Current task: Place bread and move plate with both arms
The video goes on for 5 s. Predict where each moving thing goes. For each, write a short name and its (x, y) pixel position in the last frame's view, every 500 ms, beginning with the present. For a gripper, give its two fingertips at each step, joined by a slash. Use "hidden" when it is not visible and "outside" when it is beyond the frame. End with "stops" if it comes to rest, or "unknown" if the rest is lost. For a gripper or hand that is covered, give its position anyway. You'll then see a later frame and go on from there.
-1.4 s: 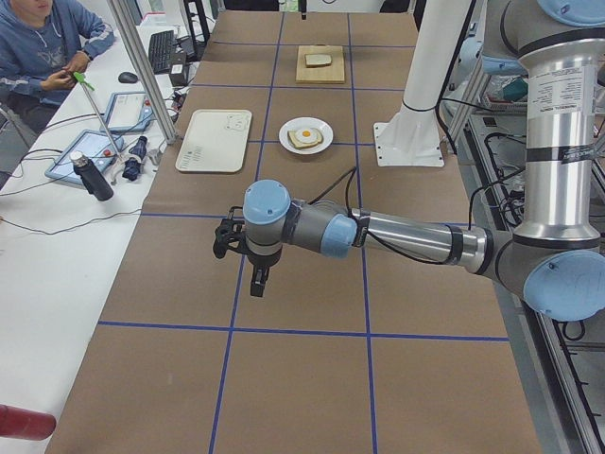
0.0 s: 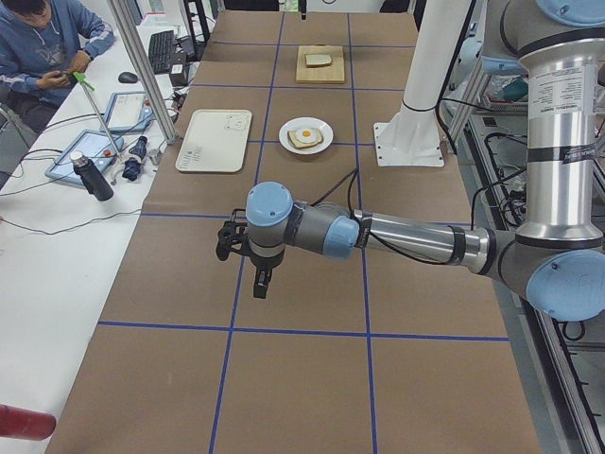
robot's right gripper: (305, 22)/(304, 13) (305, 22)/(304, 13) (304, 25)/(302, 17) (305, 28)/(302, 20) (306, 31)/(303, 23) (310, 36)/(307, 28) (311, 46)/(308, 40) (312, 53)/(311, 47) (314, 54)/(313, 49) (315, 57)/(314, 52) (316, 59)/(315, 55)

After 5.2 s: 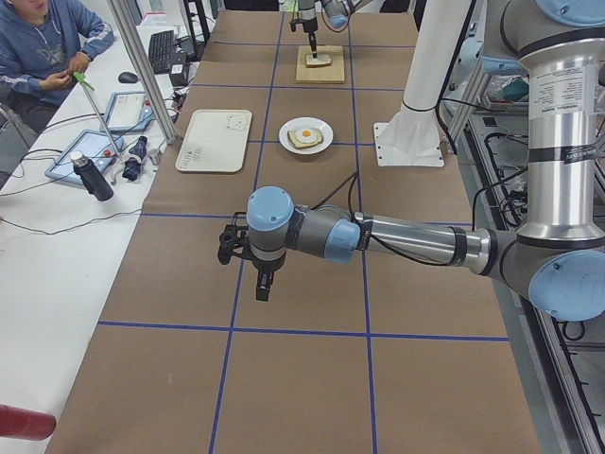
plain bread slice: (319, 60) (318, 61) (318, 62) (316, 68) (311, 85) (306, 102) (303, 116) (304, 122) (306, 128) stops
robot's left gripper: (264, 295)/(271, 263) (264, 295)/(271, 263) (264, 295)/(271, 263) (265, 296)/(272, 264) (265, 296)/(272, 264) (265, 297)/(271, 265) (265, 297)/(271, 265) (265, 296)/(271, 264) (265, 297)/(271, 265) (263, 296)/(269, 264) (262, 266)/(265, 237)
robot's right gripper: (316, 60)/(316, 56) (316, 59)/(316, 59) (315, 58)/(315, 58) (313, 58)/(313, 57) (296, 61)/(296, 61) (293, 84)/(293, 84) (302, 108)/(302, 108) (303, 117)/(303, 117) (304, 123)/(304, 123) (305, 124)/(303, 123) (300, 108)/(294, 106)

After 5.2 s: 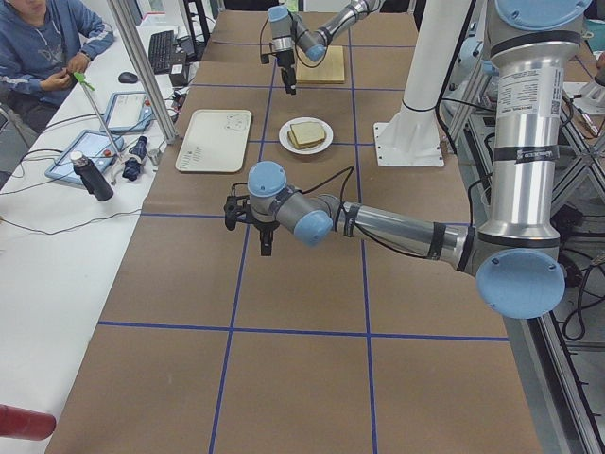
plain bread slice: (307, 132) hidden (307, 132) (307, 132) (307, 132) (307, 132) (307, 132) (306, 131) (305, 128) (296, 124) (268, 119)
white round plate: (306, 135) (306, 135) (306, 135) (306, 135) (306, 135) (306, 135) (306, 135) (305, 134) (304, 131) (296, 128) (269, 123)
bread slice with fried egg: (305, 137) hidden hidden (305, 137) (305, 137) (305, 137) (305, 137) (304, 136) (303, 133) (294, 130) (266, 125)
robot's left gripper: (267, 249)/(267, 221) (291, 182)/(285, 160) (311, 156)/(305, 136) (311, 159)/(305, 138) (313, 162)/(308, 143) (316, 158)/(311, 142) (320, 155)/(316, 142) (319, 151)/(317, 144) (319, 146)/(318, 145) (313, 136)/(313, 135) (290, 121)/(290, 120)
robot's right gripper: (295, 96)/(290, 95) (285, 69)/(284, 67) (288, 58)/(286, 52) (287, 39)/(284, 32) (287, 35)/(284, 28) stops

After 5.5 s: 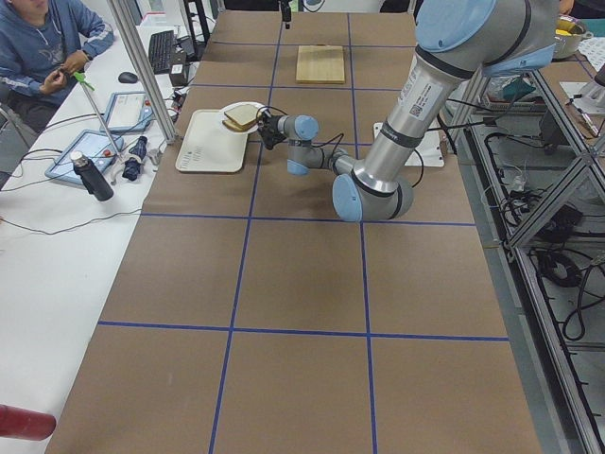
plain bread slice: (242, 114) (223, 126) (217, 128) stops
white round plate: (243, 118) (224, 130) (218, 133) stops
bread slice with fried egg: (240, 120) (221, 132) (216, 135) stops
robot's left gripper: (262, 126)/(262, 125) (242, 137)/(241, 137) (238, 134)/(237, 133) (240, 134)/(236, 129) (258, 137)/(245, 120) (262, 145)/(250, 126) (239, 190)/(234, 165) (212, 255)/(218, 228) (217, 292)/(229, 265) (236, 292)/(244, 262) (251, 297)/(258, 267)
robot's right gripper: (289, 31)/(286, 24) (291, 29)/(287, 21) (291, 27)/(288, 20) (291, 27)/(288, 20) (291, 27)/(287, 20) (291, 27)/(287, 20) (290, 26)/(287, 18) (289, 25)/(285, 18) (287, 23)/(284, 15) (288, 18)/(285, 9) (290, 17)/(288, 8)

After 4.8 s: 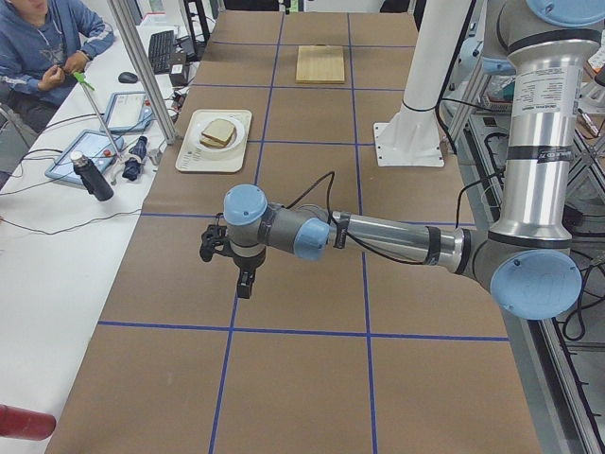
robot's left gripper: (246, 294)/(254, 264) (260, 309)/(266, 278) (266, 319)/(271, 287) (267, 319)/(271, 288) (266, 317)/(270, 286) (265, 316)/(269, 285) (265, 316)/(269, 284) (266, 315)/(269, 284) (266, 315)/(270, 284) (266, 314)/(270, 283) (263, 308)/(267, 277)

